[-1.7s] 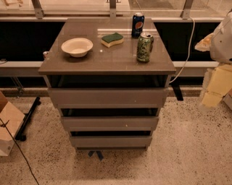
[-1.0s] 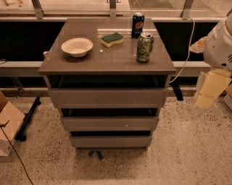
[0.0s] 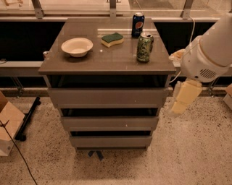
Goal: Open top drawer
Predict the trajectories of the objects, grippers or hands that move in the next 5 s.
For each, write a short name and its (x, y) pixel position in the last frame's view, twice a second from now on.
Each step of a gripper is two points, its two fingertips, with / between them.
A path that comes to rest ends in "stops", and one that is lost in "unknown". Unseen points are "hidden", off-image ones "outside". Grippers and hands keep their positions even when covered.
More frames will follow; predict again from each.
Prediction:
robot gripper: (170, 58)/(173, 115) (154, 68)/(152, 120) (144, 74)/(139, 122) (138, 78)/(132, 121) (136, 80)/(129, 119) (136, 81)/(127, 118) (138, 83)/(128, 115) (136, 83)/(127, 110) (135, 87)/(129, 103) (134, 90)/(131, 99) (134, 91)/(131, 101)

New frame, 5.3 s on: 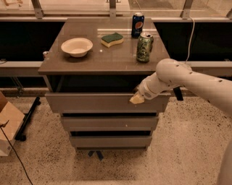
grey top drawer: (108, 93) (108, 93) (108, 93) (108, 94) (108, 95) (108, 97) (108, 98) (107, 101) (107, 102) (107, 104) (107, 106)
robot gripper: (134, 91)/(131, 101) (134, 90)/(130, 104) (136, 88)/(129, 113) (138, 91)/(132, 113) (141, 94)/(135, 114) (140, 98)/(136, 113) (139, 102)/(137, 112) (140, 106)/(137, 120) (143, 107)/(136, 129) (145, 109)/(136, 137) (146, 111)/(136, 142)

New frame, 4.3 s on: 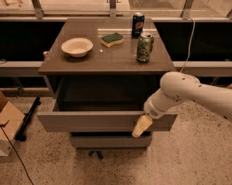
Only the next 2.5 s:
grey top drawer: (107, 103) (107, 105) (107, 107) (107, 108) (107, 111) (107, 113)
robot gripper: (145, 108)/(135, 135) (146, 111)/(136, 140) (147, 113)/(137, 145) (148, 117)/(138, 147) (147, 123)/(140, 145) (146, 128)/(142, 143)

